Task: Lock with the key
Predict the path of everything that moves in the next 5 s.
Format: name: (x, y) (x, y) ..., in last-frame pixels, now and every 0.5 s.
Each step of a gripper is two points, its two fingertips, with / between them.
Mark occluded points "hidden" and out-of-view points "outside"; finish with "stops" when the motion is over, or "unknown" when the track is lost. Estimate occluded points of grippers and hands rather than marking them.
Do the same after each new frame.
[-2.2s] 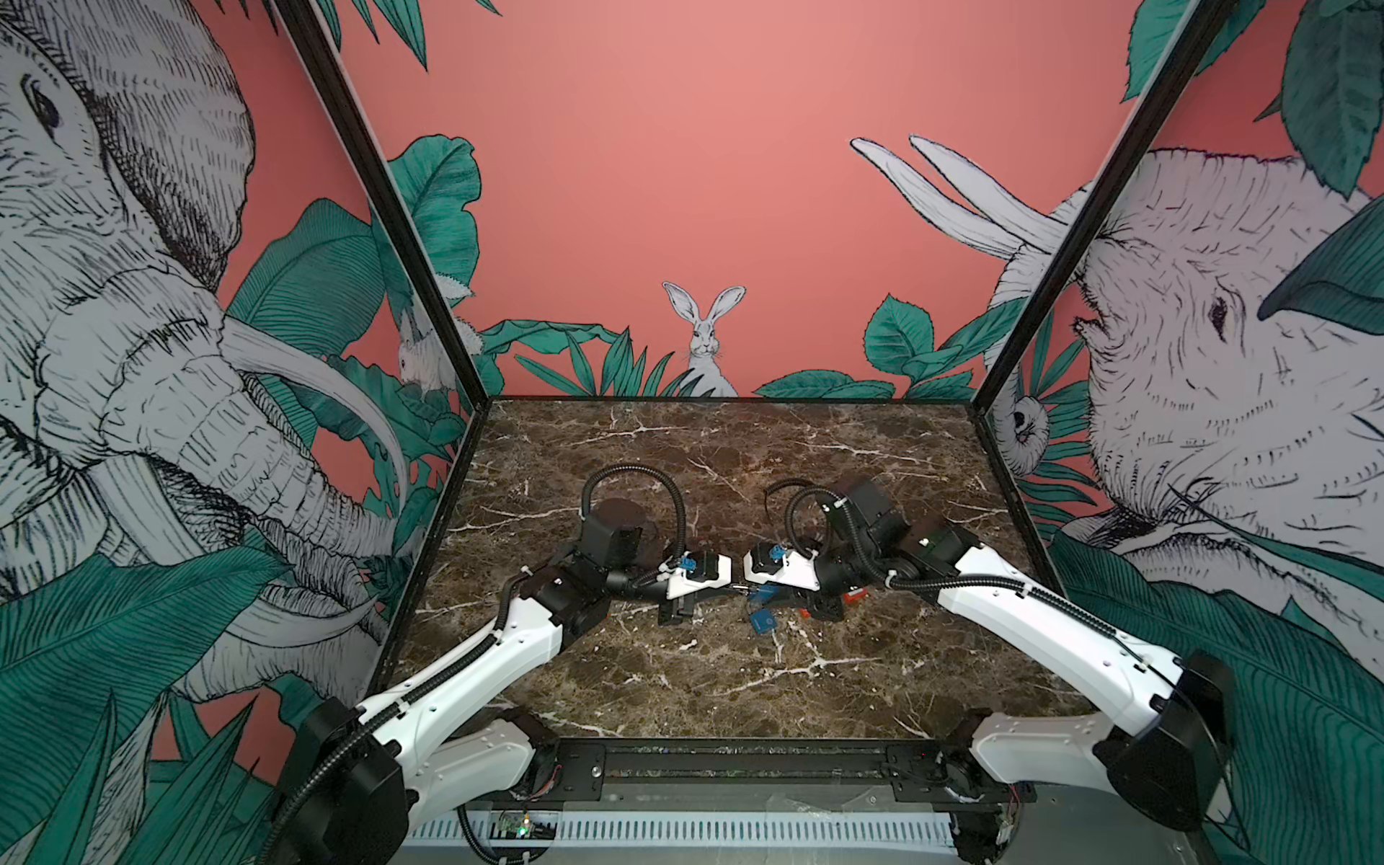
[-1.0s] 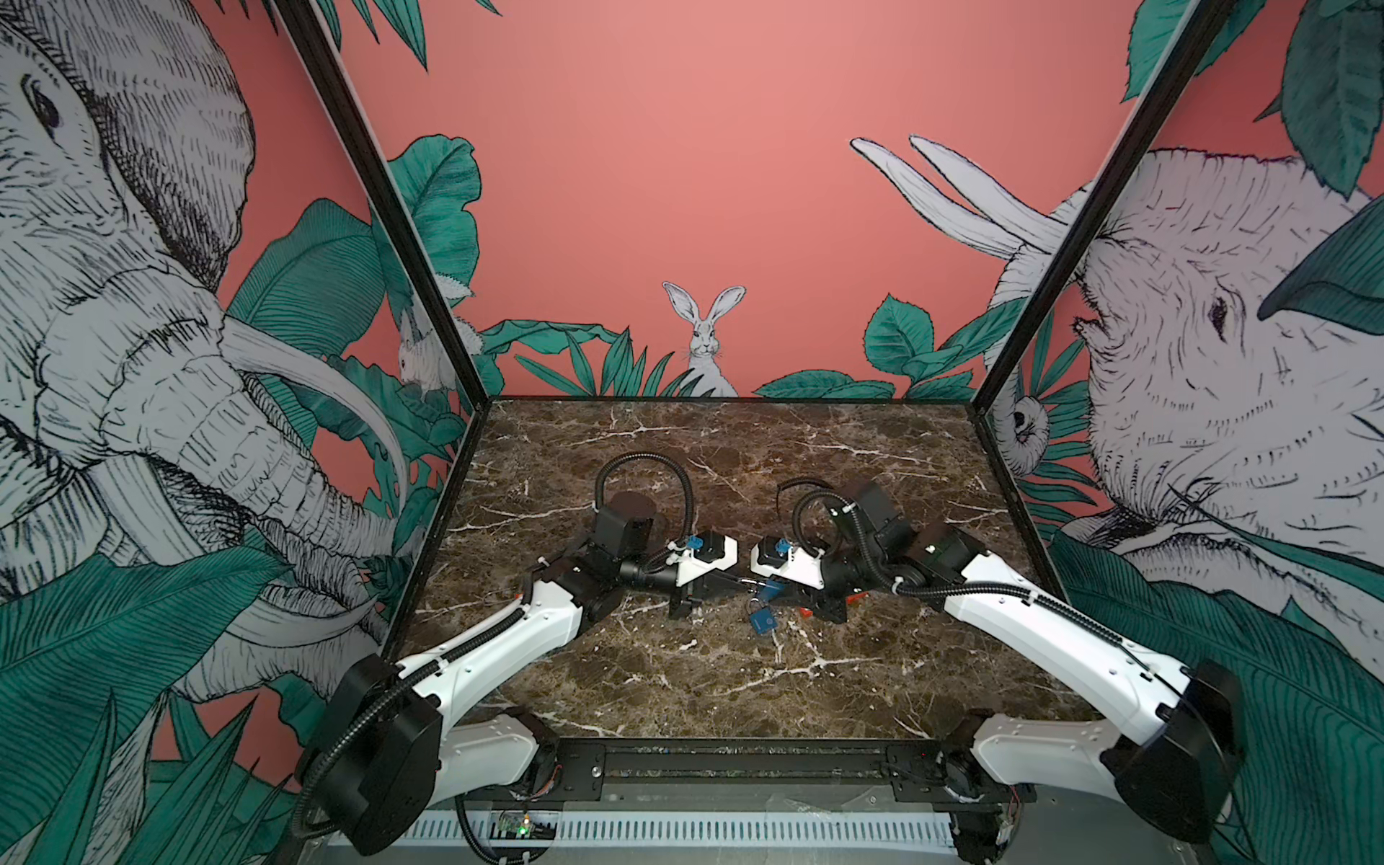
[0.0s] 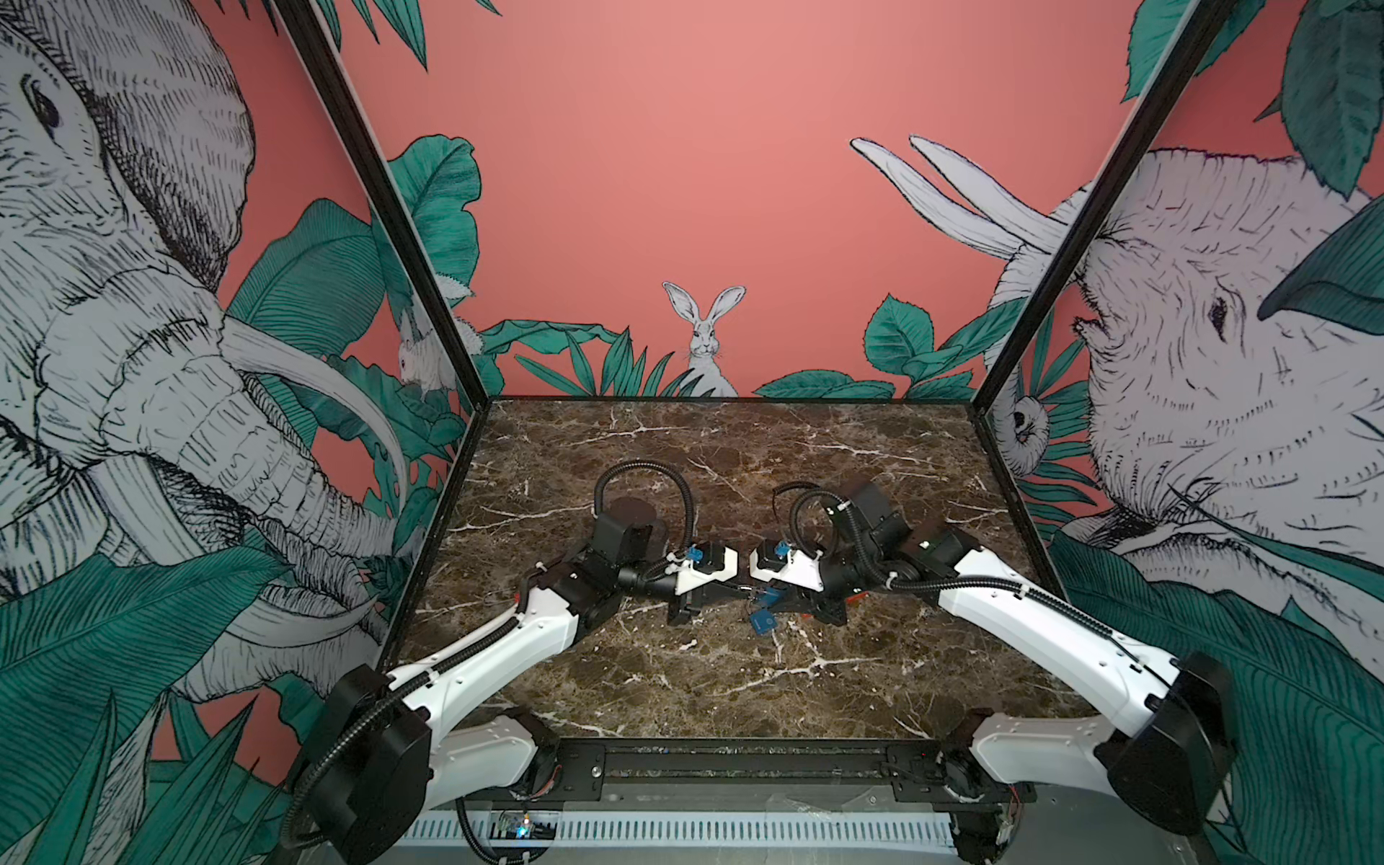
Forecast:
large blue padlock: (765, 595) (766, 597) (767, 600) (768, 603) (769, 603) (773, 596) (780, 575) (788, 555) stops
left gripper: (750, 588)/(748, 597) (752, 591)/(750, 600) (754, 594)/(752, 602) (758, 595)/(756, 603) (764, 595)/(762, 603) (767, 588)/(765, 596) (762, 568)/(760, 577) (766, 548)/(766, 557) stops
right gripper: (774, 586)/(770, 605) (775, 589)/(771, 608) (776, 591)/(772, 611) (776, 594)/(772, 614) (776, 595)/(774, 614) (780, 589)/(778, 609) (788, 572)/(783, 589) (801, 558)/(796, 576) (812, 556)/(805, 568) (804, 545)/(795, 561) (802, 543)/(794, 560)

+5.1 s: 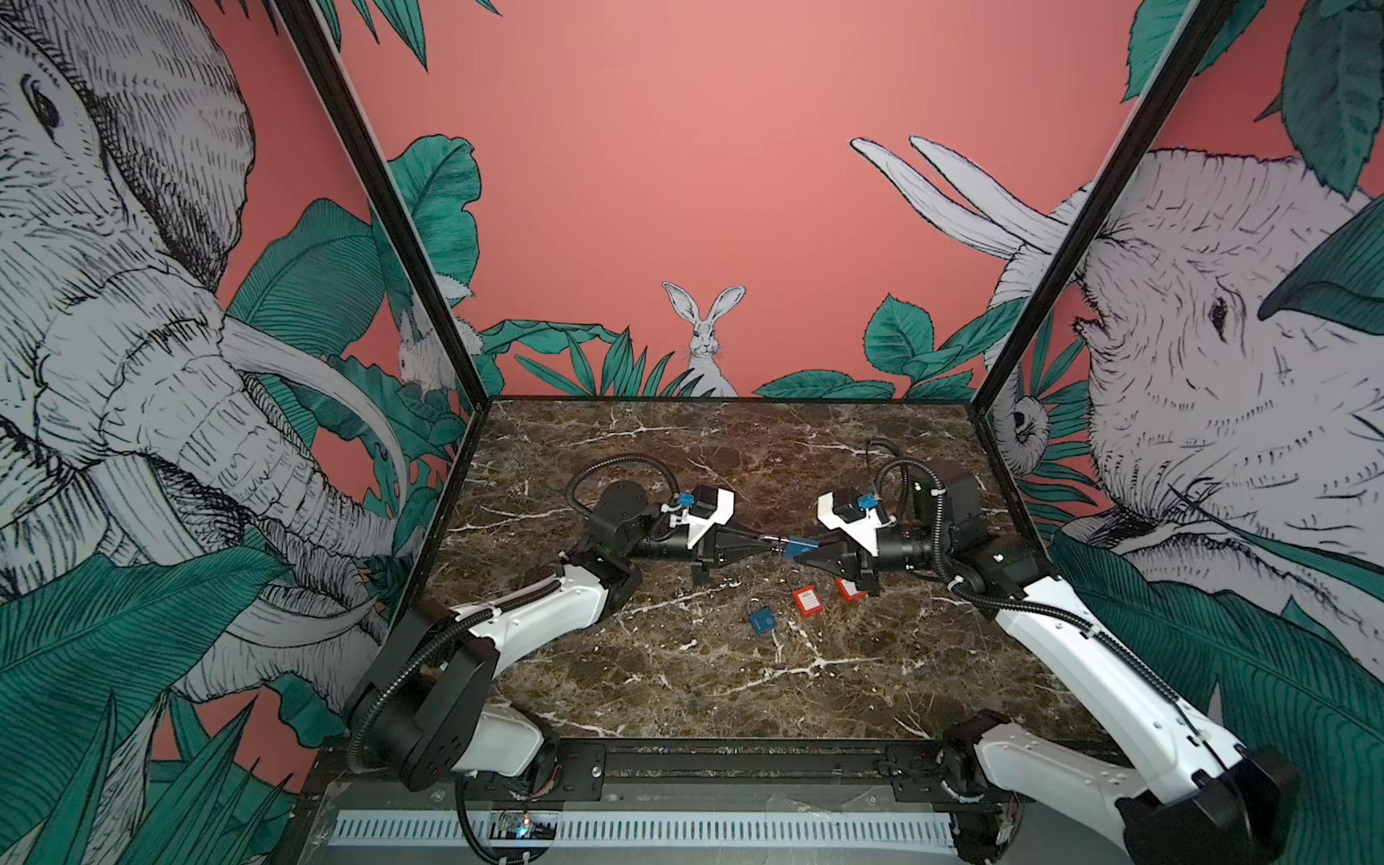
large blue padlock: (794, 547) (796, 545) (796, 541) (798, 545) (792, 549) (791, 551) (790, 553) (789, 560) (779, 573) (753, 586) (732, 612)
left gripper: (774, 541)/(774, 549) (778, 538)/(778, 547) (781, 535)/(781, 543) (787, 538)/(787, 547) (779, 540)/(777, 549) (777, 543)/(774, 551) (775, 545)/(772, 553) (773, 551)/(771, 559) (762, 562)/(760, 570) (740, 573)/(736, 582) (725, 596)/(719, 602)
right gripper: (802, 543)/(794, 560) (805, 541)/(796, 558) (804, 537)/(795, 554) (796, 544)/(790, 560) (826, 565)/(820, 576) (823, 561)/(817, 572) (818, 555)/(812, 566) (819, 560)/(812, 571) (828, 569)/(821, 580) (848, 571)/(840, 581) (836, 573)/(827, 584)

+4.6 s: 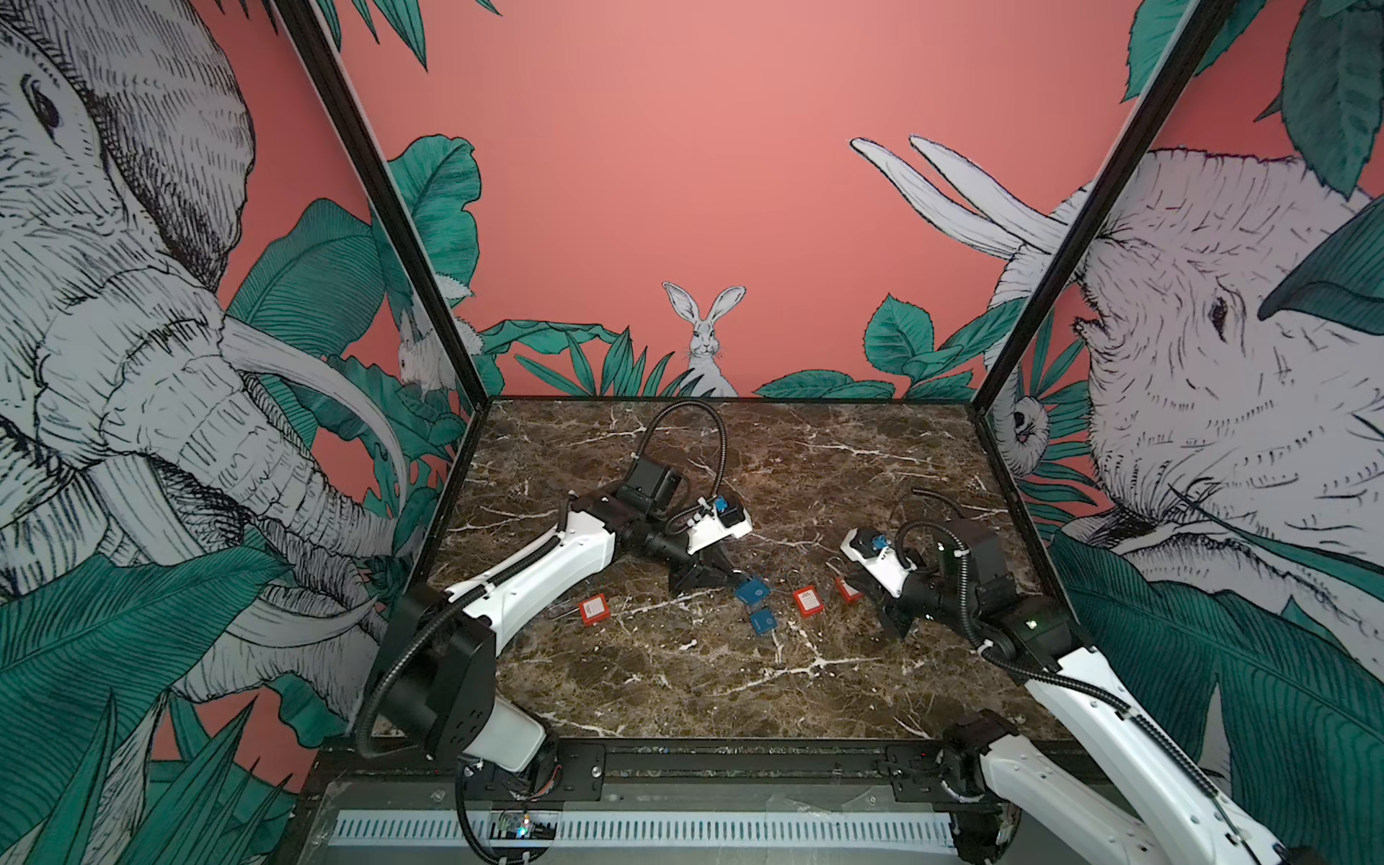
large blue padlock: (748, 588) (728, 618) (719, 634) (718, 637) (718, 636) (718, 636) (718, 636) hidden (718, 636) stops
left gripper: (735, 575)/(731, 584) (723, 601)/(715, 607) (718, 616)/(708, 620) (719, 610)/(706, 614) (709, 580)/(693, 587) (674, 530)/(655, 545) (650, 514)/(631, 537) (618, 507)/(607, 538) (592, 493)/(582, 527) stops
right gripper: (852, 571)/(843, 582) (832, 574)/(823, 585) (808, 586)/(800, 596) (783, 610)/(776, 622) (760, 630)/(754, 644) (744, 626)/(739, 642) (731, 626)/(727, 641) (683, 624)/(681, 641) (623, 615)/(621, 633) (599, 608)/(595, 629) (594, 605)/(591, 629)

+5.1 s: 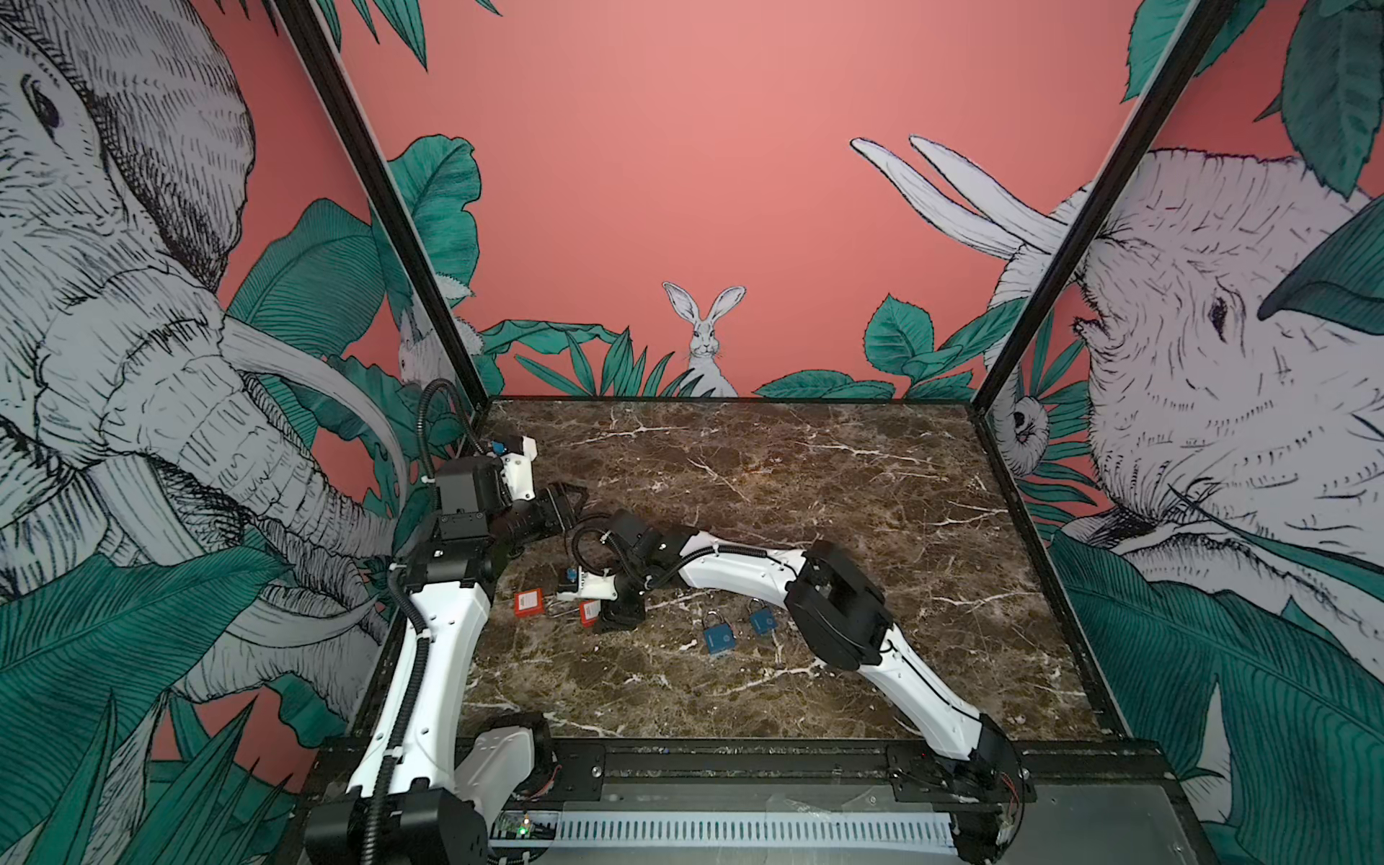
red padlock: (588, 612) (590, 614) (668, 572) (731, 565) (758, 572) (761, 573) (764, 573) (768, 565) (778, 565) (786, 575) (792, 583)
left gripper: (590, 489)/(577, 523) (592, 491)/(580, 525) (631, 500)/(618, 527) (675, 540)/(665, 559) (712, 570)/(705, 585) (731, 570)/(726, 584) (738, 566)/(733, 579) (741, 562)/(738, 573) (745, 565)/(744, 574) (750, 575)/(748, 584) (757, 581)/(755, 589)
right gripper: (595, 605)/(592, 629) (597, 608)/(595, 627) (677, 566)/(675, 585) (740, 558)/(738, 578) (766, 566)/(764, 585) (770, 567)/(768, 586) (772, 567)/(770, 586) (779, 561)/(780, 581) (791, 561)/(791, 581) (799, 571)/(797, 590) (805, 577)/(801, 598)

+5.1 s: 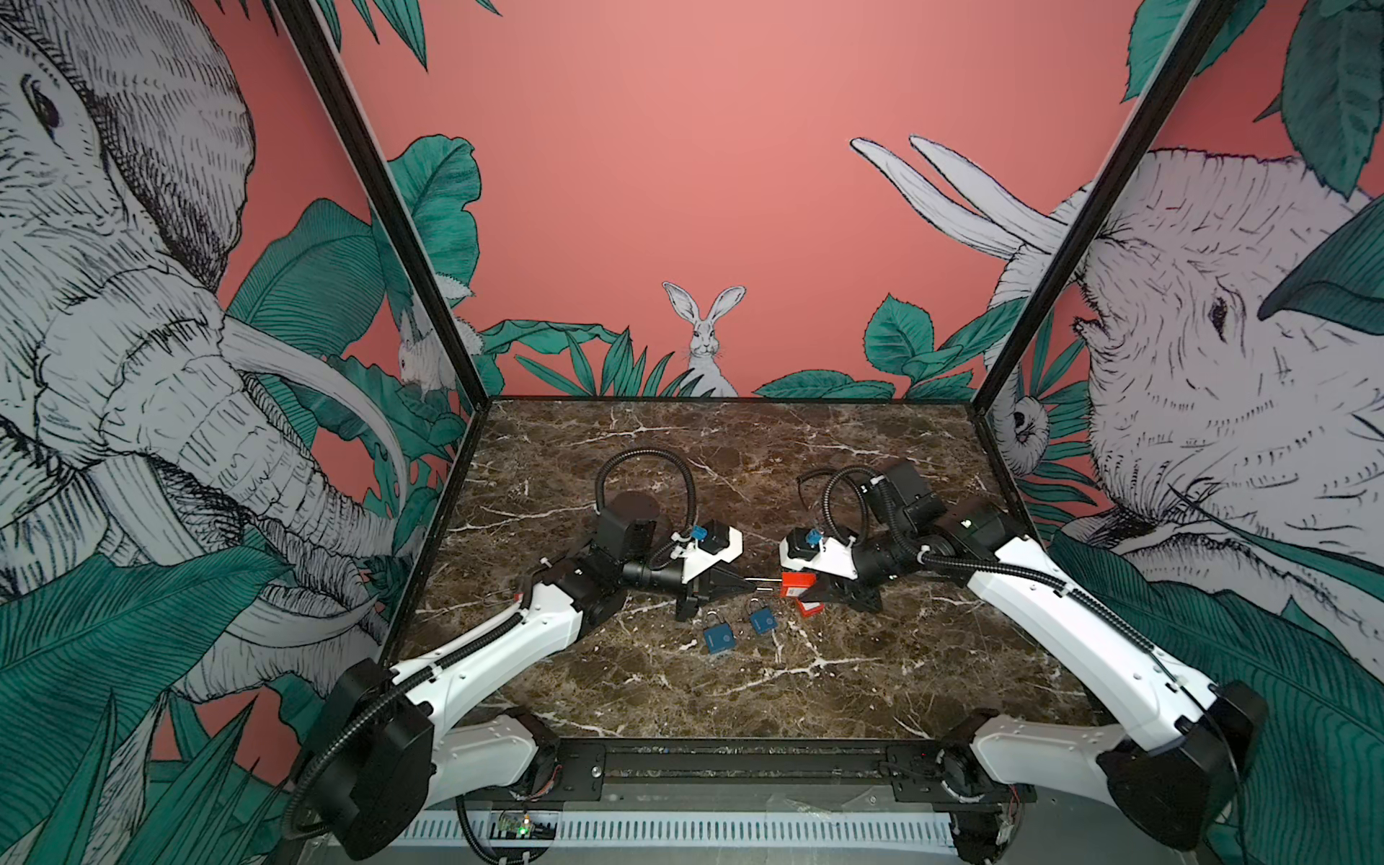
right gripper: (807, 577)/(802, 599) (807, 583)/(801, 603) (807, 586)/(799, 605) (811, 587)/(803, 605) (833, 590)/(828, 601) stops

